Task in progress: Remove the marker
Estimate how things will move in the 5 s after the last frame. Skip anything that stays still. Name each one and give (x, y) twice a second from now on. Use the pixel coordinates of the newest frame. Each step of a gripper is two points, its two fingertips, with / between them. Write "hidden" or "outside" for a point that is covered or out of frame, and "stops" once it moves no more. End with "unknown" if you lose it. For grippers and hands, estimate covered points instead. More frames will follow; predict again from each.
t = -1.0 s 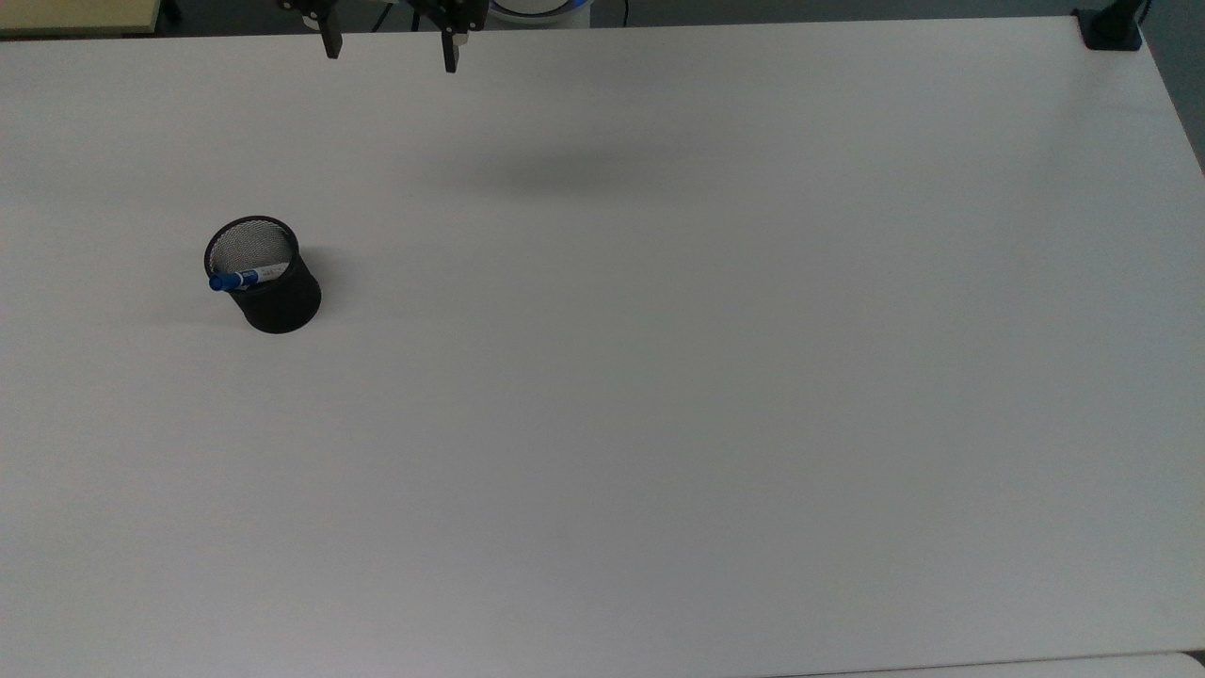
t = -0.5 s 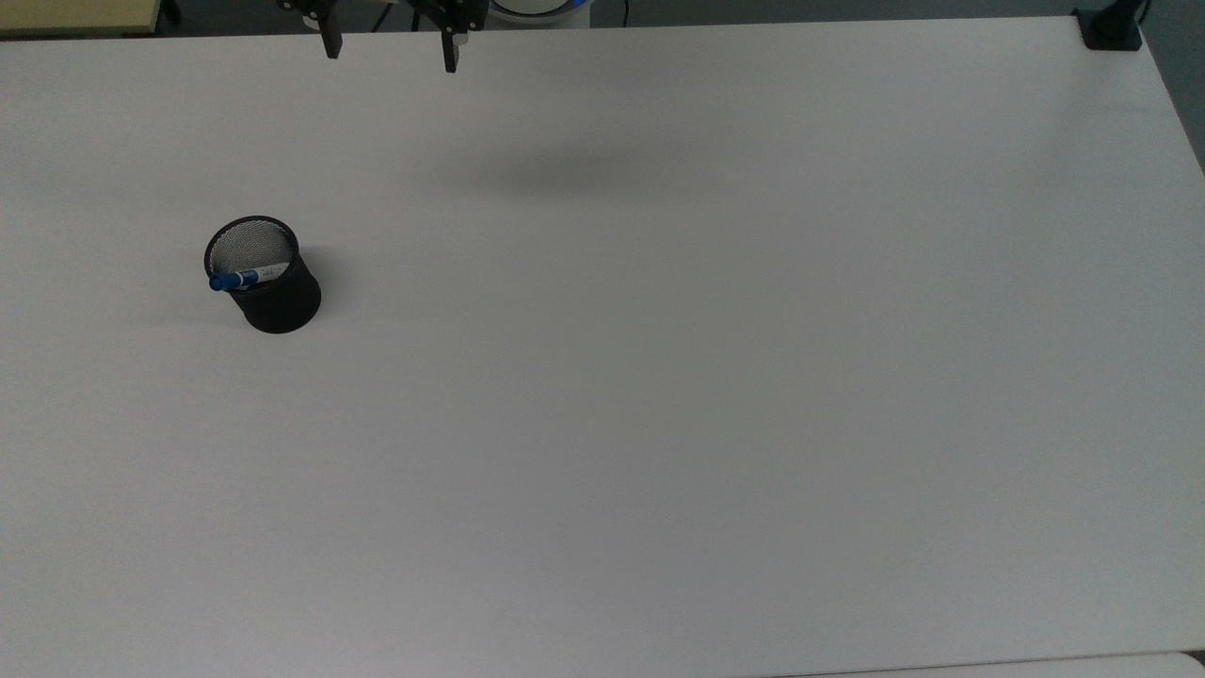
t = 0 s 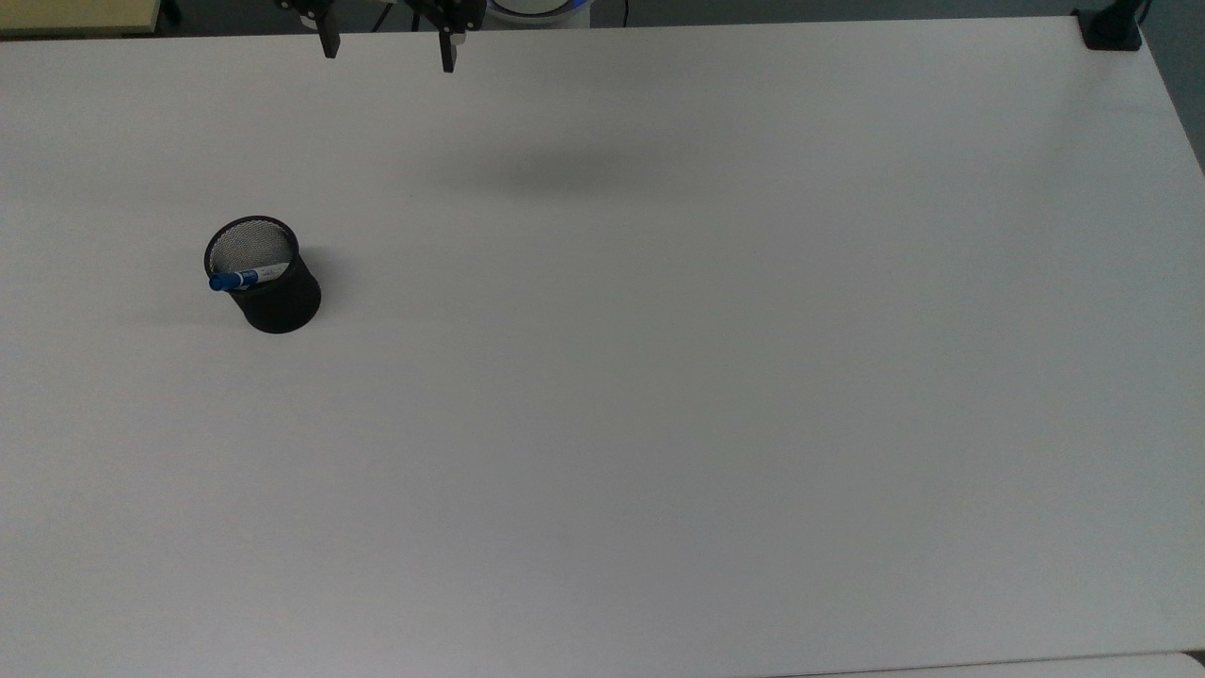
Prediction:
blue and white marker: (252, 275) (252, 275) (252, 275) (252, 275) (249, 274) (231, 270) (232, 160) hidden (503, 249) (506, 271) (504, 277)
gripper: (337, 52)/(444, 64) (277, 58)/(386, 56) (167, 142)/(273, 147) (160, 257)/(252, 274) (200, 300)/(223, 304) (191, 296)/(208, 299) (181, 161)/(200, 164) (436, 222)/(453, 221) (496, 304)/(511, 302) (499, 338)/(522, 336) (463, 331)/(548, 326)

